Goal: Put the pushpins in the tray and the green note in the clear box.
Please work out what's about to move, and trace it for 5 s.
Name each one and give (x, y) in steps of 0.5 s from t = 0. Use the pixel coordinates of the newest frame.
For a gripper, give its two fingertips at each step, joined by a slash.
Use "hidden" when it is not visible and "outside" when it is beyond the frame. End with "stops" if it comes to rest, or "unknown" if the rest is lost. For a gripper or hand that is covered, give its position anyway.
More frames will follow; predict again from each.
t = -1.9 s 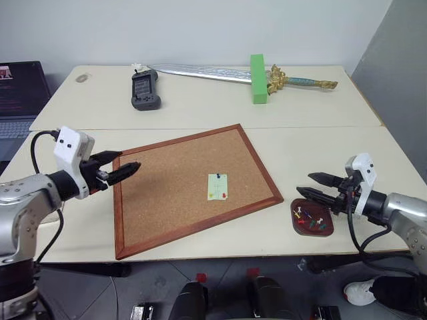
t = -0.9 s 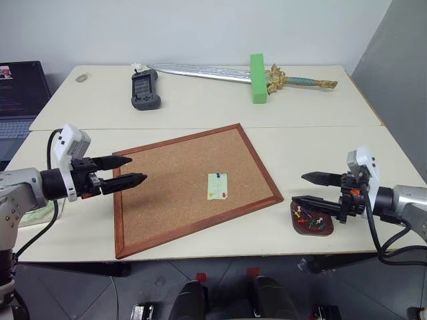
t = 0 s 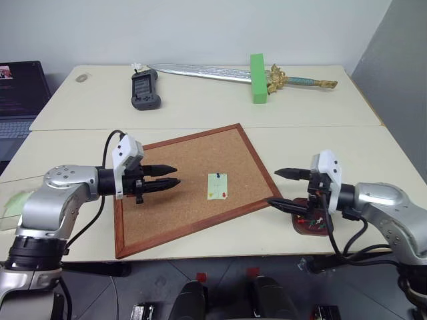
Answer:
blue pushpin: (218, 175) (218, 175) (218, 175) (218, 175) (218, 174) (217, 170) (223, 167) (251, 167) (306, 201) (317, 204) hidden
left gripper: (177, 170)/(181, 181) (193, 175)/(193, 176) (192, 191)/(192, 192) stops
right gripper: (274, 172)/(265, 199) (245, 161)/(233, 188) (224, 161)/(212, 184) (217, 166)/(206, 184) (215, 169)/(211, 176) (214, 166)/(212, 170) (219, 165)/(219, 167) (248, 164)/(248, 166) (303, 198)/(303, 200) (314, 200)/(313, 202) (311, 200)/(304, 208)

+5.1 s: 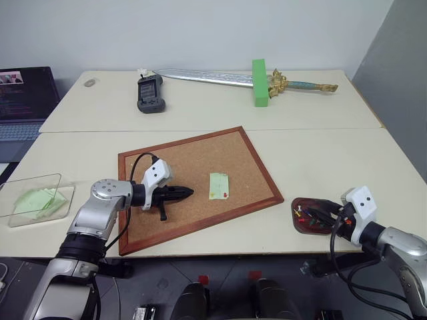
right gripper: (311, 200)/(302, 209) (284, 174)/(278, 185) (231, 187)/(228, 200) (218, 188)/(215, 199) (216, 188)/(213, 197) (216, 191)/(215, 193) (215, 187)/(214, 189) (236, 181)/(236, 184) (303, 197)/(302, 199) (315, 202)/(314, 204) (316, 201)/(310, 206)

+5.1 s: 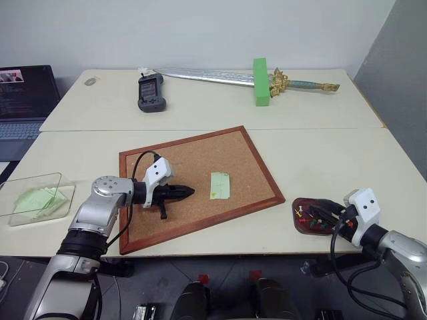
yellow pushpin: (213, 195) (213, 195) (213, 195) (213, 194) (215, 192) (210, 195) (210, 195) hidden hidden hidden (211, 179)
green note: (220, 186) (220, 186) (220, 186) (221, 185) (221, 184) (217, 185) (217, 185) (217, 185) (217, 186) (216, 182) (224, 171)
left gripper: (195, 190)/(195, 191) (195, 190)/(195, 191) (195, 190)/(195, 191) (196, 189)/(196, 191) (196, 188)/(196, 189) (191, 190)/(191, 191) (191, 191)/(191, 192) (191, 191)/(191, 192) (193, 192)/(193, 193) (193, 188)/(193, 190) (192, 169)/(197, 175)
right gripper: (316, 201)/(309, 207) (312, 201)/(305, 209) (317, 198)/(309, 205) (298, 191)/(289, 199) (238, 171)/(230, 187) (209, 185)/(204, 201) (204, 187)/(199, 202) (203, 191)/(202, 193) (204, 191)/(203, 194) (200, 185)/(199, 188) (207, 177)/(206, 180)

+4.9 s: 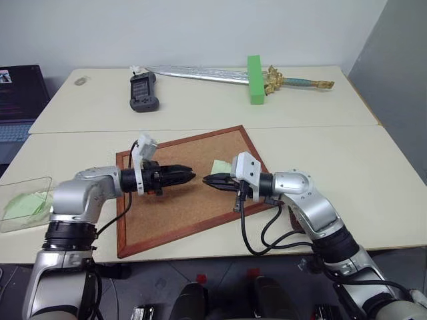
green note: (221, 173) (227, 170) (230, 168) (232, 166) (228, 163) (228, 164) (227, 162) (224, 162) (235, 178) (246, 194) (247, 198)
left gripper: (193, 169)/(196, 175) (195, 164)/(202, 172) (199, 158)/(209, 168) (209, 154)/(222, 168) (225, 155)/(240, 167) (226, 159)/(234, 165) (228, 160)/(229, 162) (224, 162)/(225, 164) (235, 176)/(237, 178) (246, 191)/(247, 193) (247, 195)/(249, 197)
right gripper: (204, 177)/(202, 181) (213, 166)/(212, 169) (220, 153)/(219, 155) (224, 143)/(224, 145) (222, 140)/(221, 142) (221, 141)/(221, 143) (221, 141)/(220, 143) (231, 148)/(230, 150) (277, 178)/(276, 180) (310, 203)/(308, 206) (309, 204)/(302, 209)

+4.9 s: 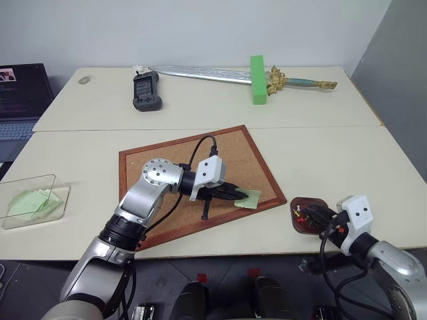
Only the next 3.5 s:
green note: (248, 198) (246, 198) (214, 173) (142, 157) hidden (4, 185) (35, 198) (44, 195)
left gripper: (248, 195)/(249, 197) (246, 195)/(248, 196) (214, 170)/(216, 172) (141, 155)/(143, 157) outside (0, 181)/(0, 183) (0, 189)/(11, 181) (0, 163)/(8, 160)
right gripper: (308, 205)/(302, 209) (310, 203)/(301, 210) (287, 183)/(276, 204) (261, 164)/(251, 201) (238, 151)/(234, 193) (234, 148)/(228, 191) (235, 148)/(227, 189) (250, 141)/(237, 174)

